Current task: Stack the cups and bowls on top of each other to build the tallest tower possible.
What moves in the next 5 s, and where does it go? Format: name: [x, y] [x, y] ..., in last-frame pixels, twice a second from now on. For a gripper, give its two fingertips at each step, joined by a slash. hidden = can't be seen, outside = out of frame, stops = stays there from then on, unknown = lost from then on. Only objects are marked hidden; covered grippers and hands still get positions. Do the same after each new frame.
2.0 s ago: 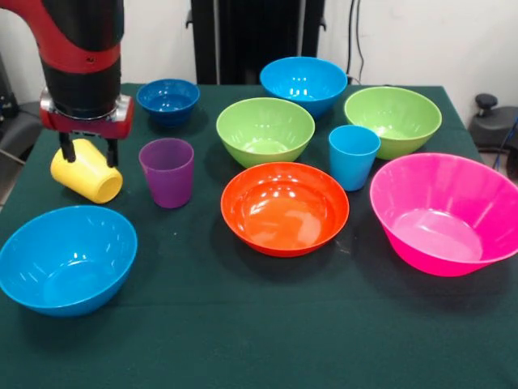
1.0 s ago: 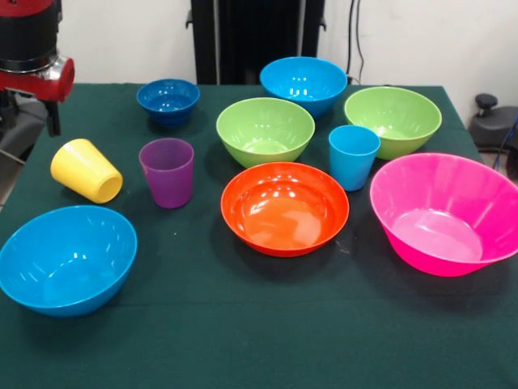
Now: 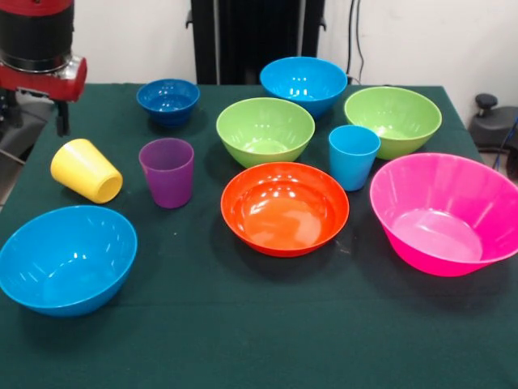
gripper: [59, 136]/[26, 130] [74, 134]/[41, 128] [62, 121]/[28, 114] [59, 118]/[26, 111] [56, 112]/[23, 105] [58, 105]/[24, 97] [69, 101]/[36, 94] [74, 97]/[41, 91] [83, 98]/[50, 92] [85, 99]/[53, 93] [93, 103]/[60, 97]

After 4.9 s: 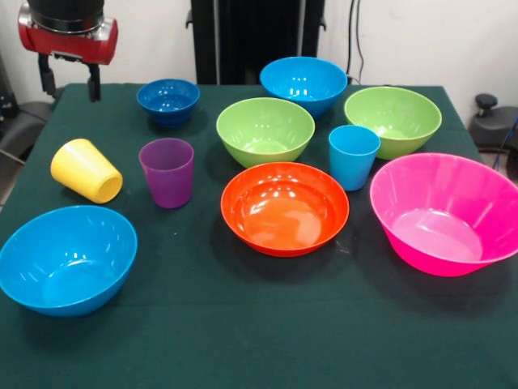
gripper: [90, 101]/[58, 96] [99, 106]/[67, 101] [111, 106]/[79, 101] [142, 99]/[110, 96] [155, 96]/[124, 93] [158, 95]/[127, 92] [158, 95]/[127, 92] [156, 101]/[126, 98] [159, 110]/[130, 108] stops

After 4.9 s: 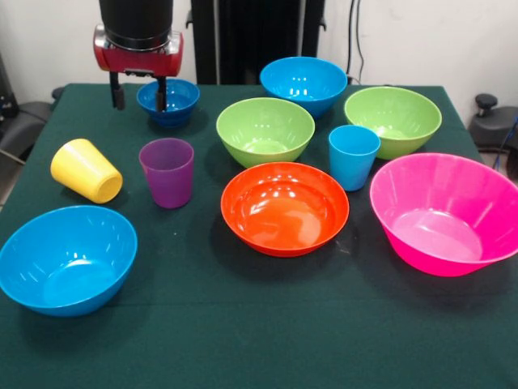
gripper: [159, 113]/[129, 111] [157, 114]/[127, 111] [166, 123]/[137, 122] [168, 129]/[140, 128] [172, 131]/[144, 131] [167, 134]/[140, 134] [162, 137]/[136, 136] [162, 138]/[136, 138] [158, 137]/[133, 137] [154, 135]/[129, 136] [159, 140]/[134, 141]

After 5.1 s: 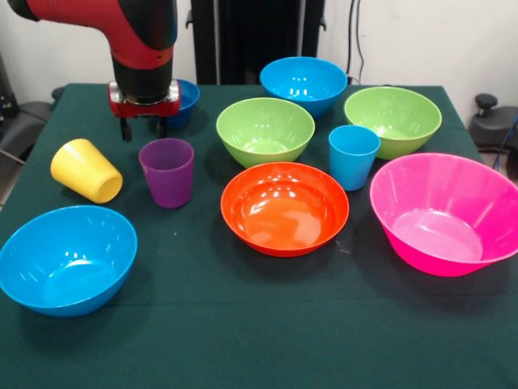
gripper: [160, 140]/[135, 141] [162, 144]/[137, 145] [158, 143]/[134, 144] [158, 143]/[134, 144] [158, 143]/[133, 144] [149, 141]/[124, 142] [142, 139]/[116, 139] [140, 130]/[114, 130] [144, 125]/[118, 125] stops

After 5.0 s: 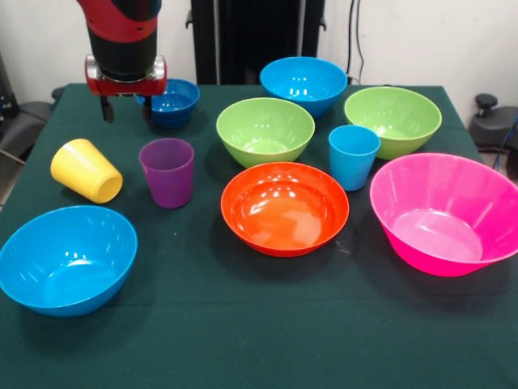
gripper: [146, 122]/[118, 123] [143, 124]/[115, 124] [142, 124]/[114, 125] [137, 129]/[108, 129] [135, 134]/[105, 134] [136, 134]/[107, 134] [143, 135]/[114, 135] [159, 137]/[130, 138] [161, 138]/[132, 139] [159, 138]/[130, 139] [150, 147]/[121, 148]

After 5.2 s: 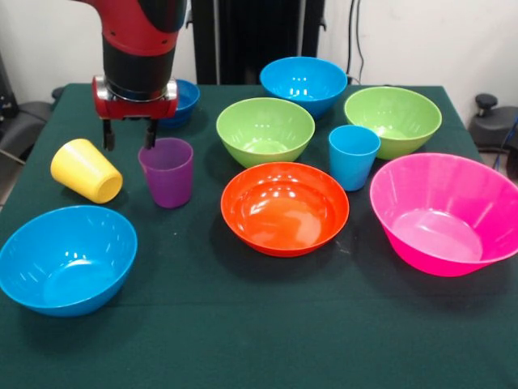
gripper: [148, 150]/[119, 151] [148, 153]/[120, 155] [149, 153]/[121, 154] [147, 151]/[120, 153] [147, 152]/[120, 153] [149, 172]/[121, 173] [152, 178]/[124, 180] stops

